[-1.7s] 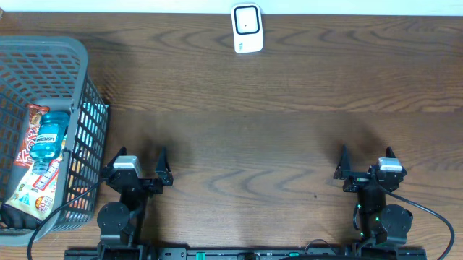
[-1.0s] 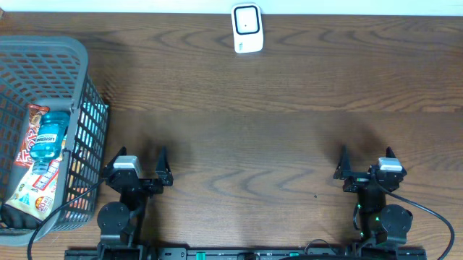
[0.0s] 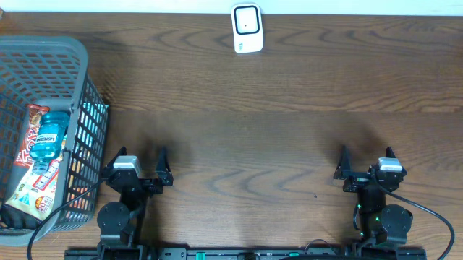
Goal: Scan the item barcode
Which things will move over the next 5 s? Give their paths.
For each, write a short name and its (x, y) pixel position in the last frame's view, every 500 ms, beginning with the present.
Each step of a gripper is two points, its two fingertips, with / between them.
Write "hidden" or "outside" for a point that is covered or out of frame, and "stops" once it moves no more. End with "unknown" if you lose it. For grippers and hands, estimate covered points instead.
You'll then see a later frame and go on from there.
robot's left gripper: (126, 148)/(163, 149) (126, 148)/(163, 149) (130, 147)/(167, 149) (128, 147)/(166, 149) (117, 145)/(159, 148) (105, 133)/(151, 136) (110, 126)/(155, 130) (120, 118)/(162, 120) (61, 92)/(110, 79) outside/(12, 88) outside/(38, 116)

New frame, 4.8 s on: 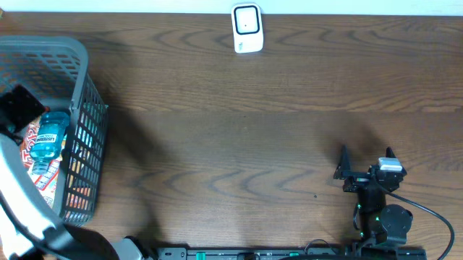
blue Listerine mouthwash bottle: (49, 140) (49, 140) (51, 136) (45, 131) (33, 121) (17, 86) (20, 61) (100, 79) (180, 96) (245, 111) (248, 111)
robot's left gripper: outside/(31, 105) (16, 144)/(54, 130) (41, 150)/(61, 144) (40, 149)/(61, 142) (19, 136)/(43, 126) outside/(15, 103) (23, 76)/(51, 64) (150, 63)/(176, 63) (207, 100)/(227, 104) (231, 116)/(250, 122) (233, 115)/(251, 122)

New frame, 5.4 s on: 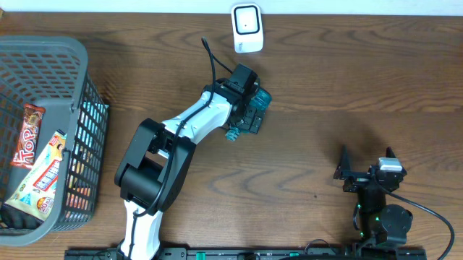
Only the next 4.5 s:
pale yellow printed packet: (42, 179) (42, 179) (42, 179) (42, 179) (42, 179) (42, 179) (43, 172) (43, 161) (33, 101) (109, 82)
robot's left gripper: (229, 114)/(257, 124) (221, 94)/(252, 108) (107, 62)/(157, 64) outside/(21, 105) (24, 196)/(28, 159) (54, 206)/(45, 175) (45, 190)/(42, 179) (44, 165)/(43, 163) outside (82, 59)/(83, 59)

